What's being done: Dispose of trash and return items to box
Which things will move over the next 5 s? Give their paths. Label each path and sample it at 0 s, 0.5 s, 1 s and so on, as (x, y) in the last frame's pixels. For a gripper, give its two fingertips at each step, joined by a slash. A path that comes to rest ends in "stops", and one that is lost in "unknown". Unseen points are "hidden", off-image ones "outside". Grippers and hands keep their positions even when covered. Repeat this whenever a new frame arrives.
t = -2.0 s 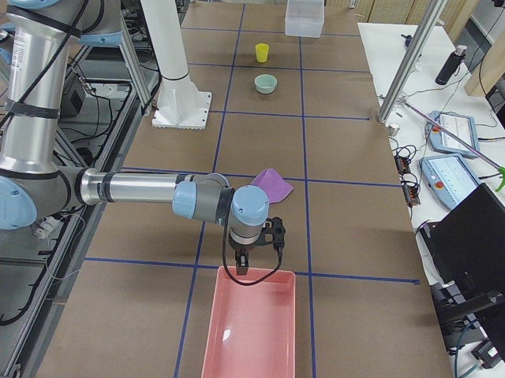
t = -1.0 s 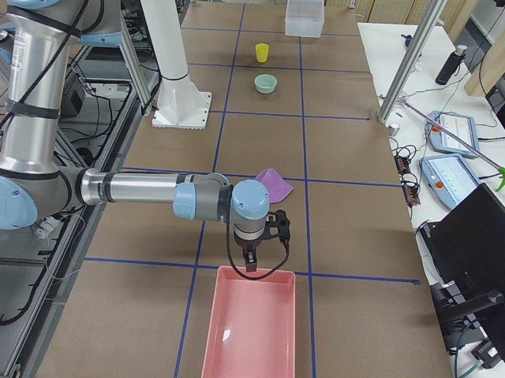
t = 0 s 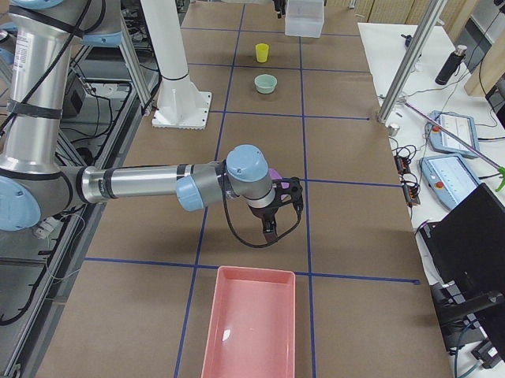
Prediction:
yellow cup: (262, 53) (262, 53) (262, 53) (262, 53) (267, 44) (282, 25) (301, 3) (302, 10) (303, 17) (304, 22) (304, 22)
robot's left gripper: (284, 17)/(280, 21) (273, 37)/(269, 41) (267, 46)/(263, 51) (264, 53)/(262, 55) (266, 49)/(266, 49) (281, 24)/(281, 24) (301, 3)/(301, 3) (311, 5)/(310, 5) (305, 19)/(305, 19) (305, 21)/(303, 23) (311, 3)/(307, 9)

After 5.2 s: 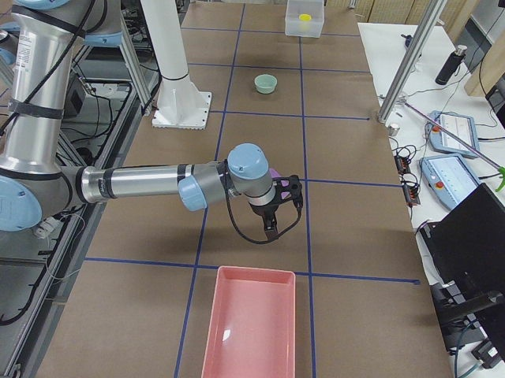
mint green bowl: (266, 83) (266, 83) (266, 83) (266, 83) (265, 86) (268, 81) (281, 59) (298, 26) (300, 16) (303, 6) (304, 4)
robot's left gripper: outside/(307, 3) (296, 9)/(295, 14) (278, 48)/(276, 55) (271, 71)/(269, 79) (267, 80)/(266, 85) (266, 82)/(266, 82) (281, 57)/(281, 58) (299, 21)/(299, 21) outside outside (304, 3)/(304, 3)

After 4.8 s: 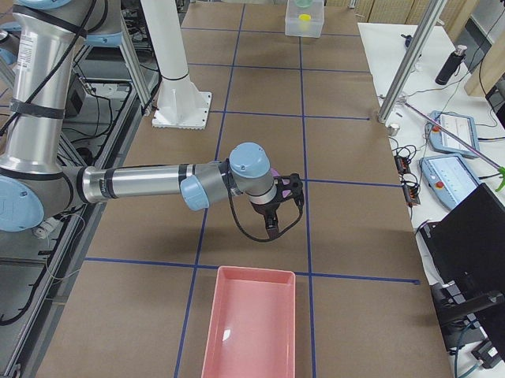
mint green bowl: (304, 1) (304, 7) (304, 14) stops
purple cloth: (271, 187) (271, 187) (271, 187) (271, 187) (271, 187) (271, 187) (271, 186) (272, 182) (274, 179) (272, 196) (266, 233)
robot's left gripper: outside (304, 9)/(304, 9) (307, 7)/(306, 12) outside outside outside outside outside outside outside outside
robot's right gripper: (272, 209)/(277, 234) (273, 208)/(277, 234) (273, 209)/(278, 234) (274, 204)/(278, 229) (282, 184)/(283, 208) (288, 166)/(287, 186) (278, 162)/(276, 177) (269, 173)/(268, 179) (269, 171)/(269, 172) (277, 167)/(277, 168) (278, 190)/(278, 191)

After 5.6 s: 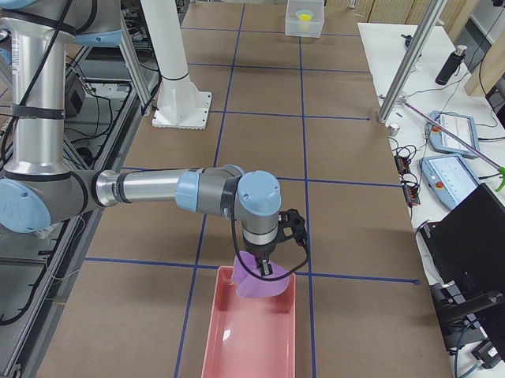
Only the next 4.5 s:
purple cloth: (260, 276) (250, 322) (249, 328) (249, 330) stops
robot's right gripper: (261, 265)/(261, 266) (248, 314)/(248, 315) (249, 316)/(250, 322) (269, 270)/(270, 293) (271, 230)/(271, 258) (257, 237)/(257, 264) (255, 239)/(254, 267) (256, 236)/(256, 264) (256, 233)/(256, 261) (256, 231)/(257, 258)

